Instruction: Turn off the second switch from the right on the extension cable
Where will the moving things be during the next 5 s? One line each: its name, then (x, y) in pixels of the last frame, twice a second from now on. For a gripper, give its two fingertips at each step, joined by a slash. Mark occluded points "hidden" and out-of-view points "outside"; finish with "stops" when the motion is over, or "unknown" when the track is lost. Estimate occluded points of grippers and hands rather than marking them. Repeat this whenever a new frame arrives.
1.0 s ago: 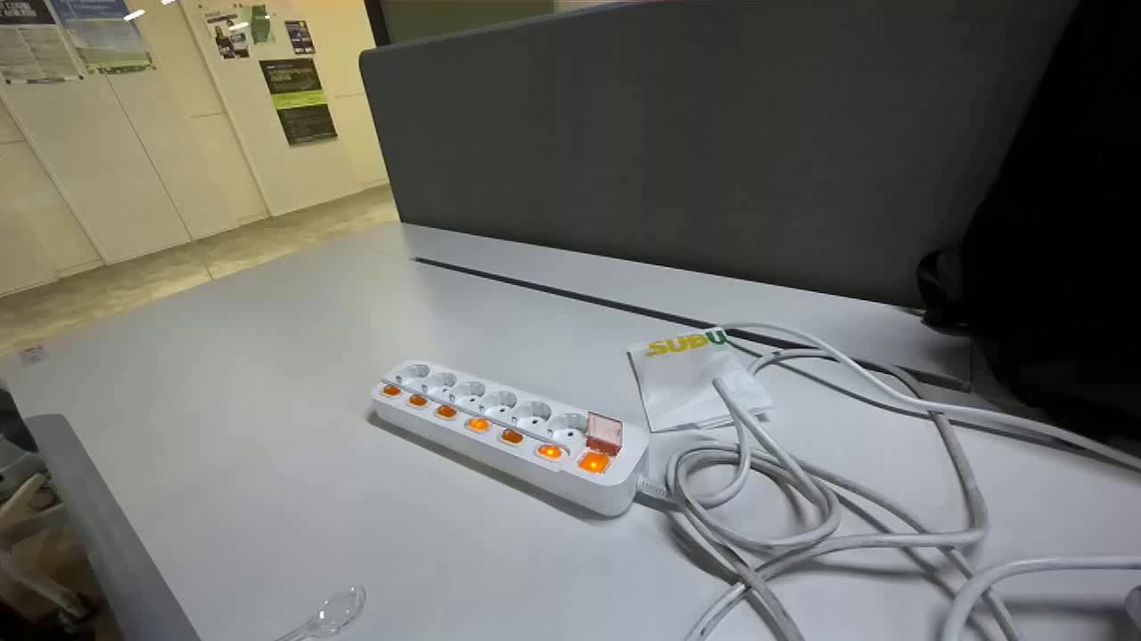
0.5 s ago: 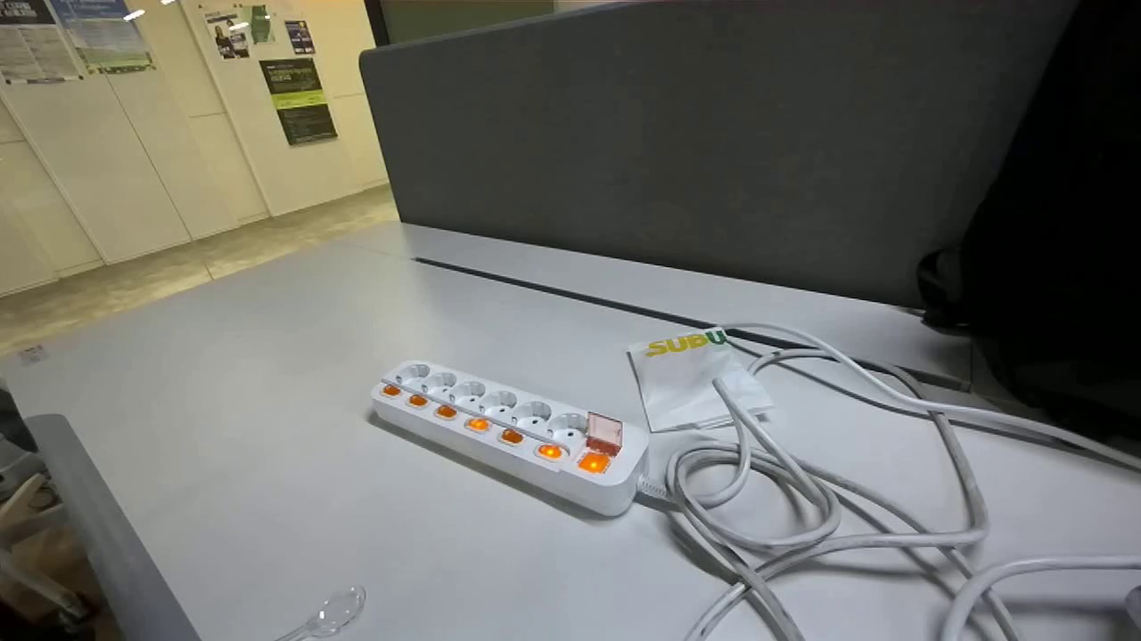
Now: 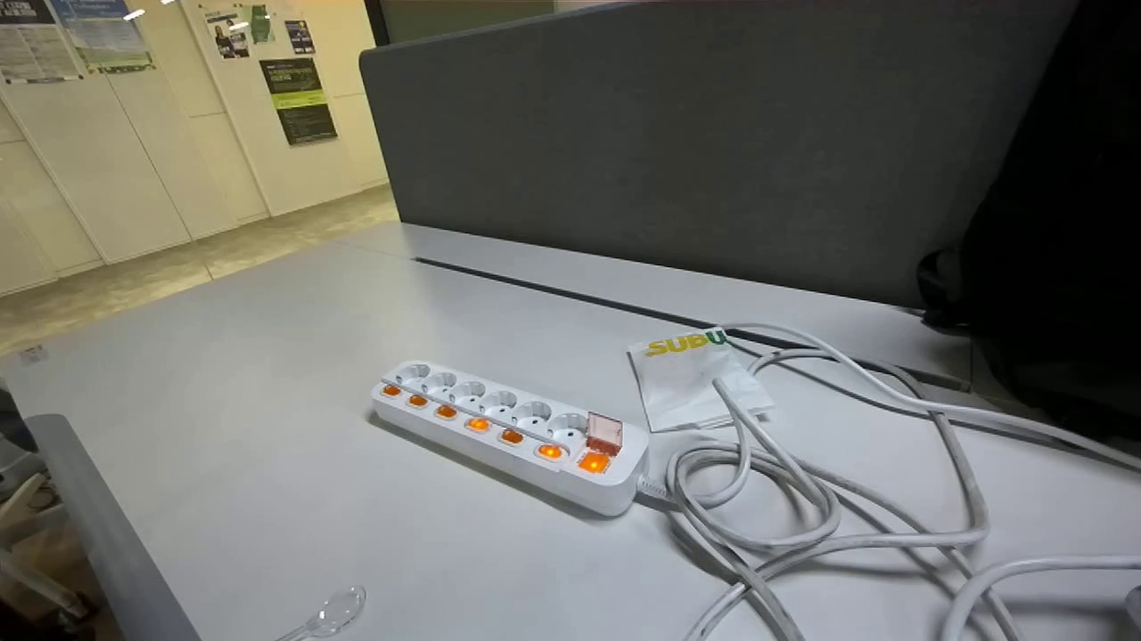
black robot gripper: outside outside (512, 116)/(576, 107) (500, 207)/(545, 199) (489, 298)/(515, 291) (486, 375)/(496, 369) (517, 397)/(526, 392) (545, 420)/(554, 414) (542, 437)/(550, 432) (539, 454)/(546, 449) (538, 468)/(546, 463)

